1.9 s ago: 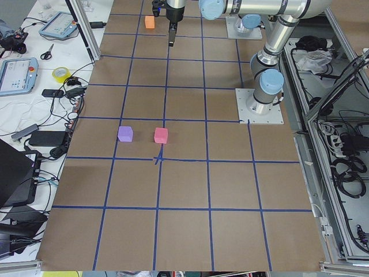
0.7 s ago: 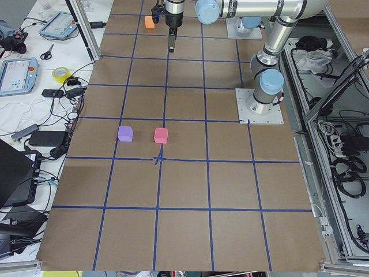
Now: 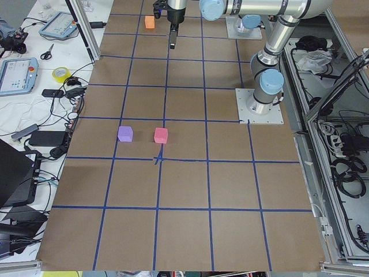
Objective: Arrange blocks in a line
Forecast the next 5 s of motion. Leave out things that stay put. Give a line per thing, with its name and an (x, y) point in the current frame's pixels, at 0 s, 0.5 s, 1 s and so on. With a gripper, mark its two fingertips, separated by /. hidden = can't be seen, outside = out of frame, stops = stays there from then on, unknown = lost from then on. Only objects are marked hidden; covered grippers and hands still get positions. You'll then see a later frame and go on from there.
orange block: (150, 22) (150, 22) (150, 22) (150, 22) (150, 22) (150, 22) (150, 21) (149, 21) (145, 27) (144, 42) (146, 55)
robot's left gripper: (172, 49)/(173, 38) (173, 50)/(174, 38) (174, 49)/(175, 38) (175, 47)/(176, 36) (176, 44)/(177, 32) (177, 43)/(178, 31) stops
robot's right gripper: outside outside (165, 2)/outside (156, 11)/(155, 3) (152, 18)/(151, 11) (149, 26)/(148, 18) (150, 28)/(148, 21) (148, 26)/(147, 21) (144, 32)/(145, 27) (144, 48)/(146, 43) (146, 63)/(148, 58)

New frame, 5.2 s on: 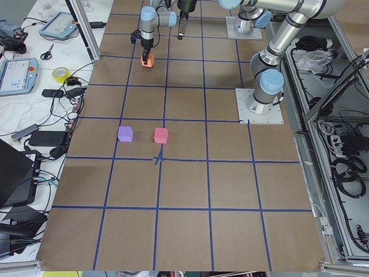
orange block: (148, 61) (148, 62) (149, 63) (149, 63) (149, 63) (149, 63) (149, 63) (147, 63) (144, 64) (143, 75) (148, 97)
robot's left gripper: (179, 40)/(180, 29) (178, 43)/(179, 32) (177, 48)/(178, 37) (163, 50)/(164, 39) (148, 53)/(150, 42) (140, 59)/(143, 49) (144, 64)/(145, 54) (146, 67)/(147, 58) (141, 65)/(141, 60) (141, 77)/(140, 70) (145, 101)/(144, 93)
robot's right gripper: (147, 66)/(149, 61) (148, 67)/(150, 60) (146, 54)/(149, 46) (151, 17)/(151, 9) outside outside outside outside outside stops

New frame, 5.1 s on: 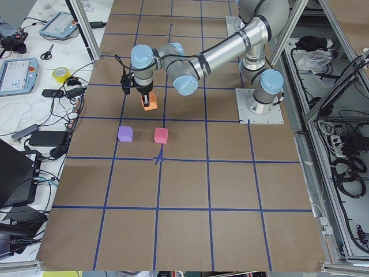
orange block: (149, 101) (148, 115) (146, 128) (145, 135) stops
robot's left gripper: (146, 106)/(145, 98) (145, 127)/(144, 119) (140, 137)/(141, 129) (141, 139)/(142, 131) (141, 140)/(141, 131) (140, 136)/(140, 128) (139, 136)/(140, 128) (140, 138)/(141, 130) (141, 140)/(143, 126) (150, 105)/(150, 92) (164, 56)/(163, 45)

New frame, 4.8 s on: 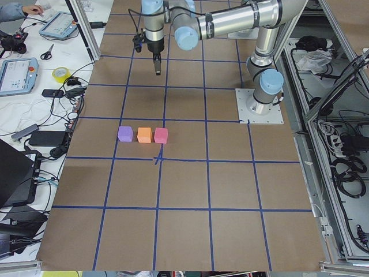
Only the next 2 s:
robot's left gripper: (159, 74)/(158, 62) (170, 42)/(169, 31) (178, 36)/(177, 24) (180, 42)/(178, 30) (180, 42)/(178, 31)

